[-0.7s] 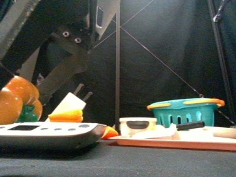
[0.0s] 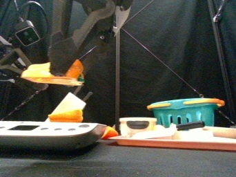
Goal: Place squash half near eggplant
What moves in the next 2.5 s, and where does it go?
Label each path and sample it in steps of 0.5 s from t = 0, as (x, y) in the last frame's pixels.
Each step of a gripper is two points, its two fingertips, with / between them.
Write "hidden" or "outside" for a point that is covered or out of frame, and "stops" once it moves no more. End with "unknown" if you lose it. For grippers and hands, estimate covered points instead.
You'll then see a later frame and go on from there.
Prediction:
orange squash half: (53, 74) (86, 79) (107, 87) (113, 98) (116, 107) (111, 113)
robot's left gripper: (52, 85)/(40, 72) (65, 78)/(58, 67) (73, 74)/(69, 64) (74, 77)/(75, 68) (74, 76)/(73, 69) (70, 77)/(68, 71)
robot's right gripper: (52, 64)/(67, 78) (92, 69)/(98, 77) (112, 83)/(117, 87) (121, 93)/(128, 95) (112, 104)/(120, 105) (106, 110)/(115, 110)

